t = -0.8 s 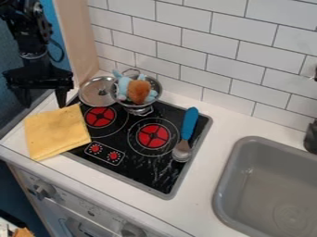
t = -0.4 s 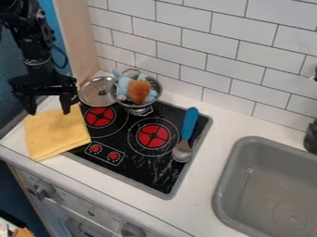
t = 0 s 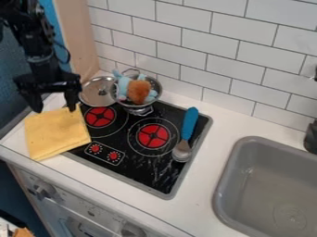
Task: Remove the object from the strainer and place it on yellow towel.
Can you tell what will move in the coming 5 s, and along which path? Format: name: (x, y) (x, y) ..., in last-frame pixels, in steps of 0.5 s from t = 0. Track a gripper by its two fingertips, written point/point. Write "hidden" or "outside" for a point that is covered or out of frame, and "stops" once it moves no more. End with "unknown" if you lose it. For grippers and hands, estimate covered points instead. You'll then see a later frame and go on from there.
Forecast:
blue and brown plush toy: (135, 89) (135, 89) (135, 89) (135, 90) (135, 91) (129, 88) (119, 82) (109, 76) (75, 90) (46, 108) (52, 116)
black robot gripper: (39, 112)/(72, 111) (55, 87)/(88, 85) (90, 77)/(121, 77) (114, 80)/(142, 82) (127, 89)/(148, 91) (126, 86)/(139, 87) (117, 79)/(127, 79) (108, 72)/(116, 71) (75, 86)/(83, 86) (46, 105)/(54, 105) (49, 111)/(62, 110)

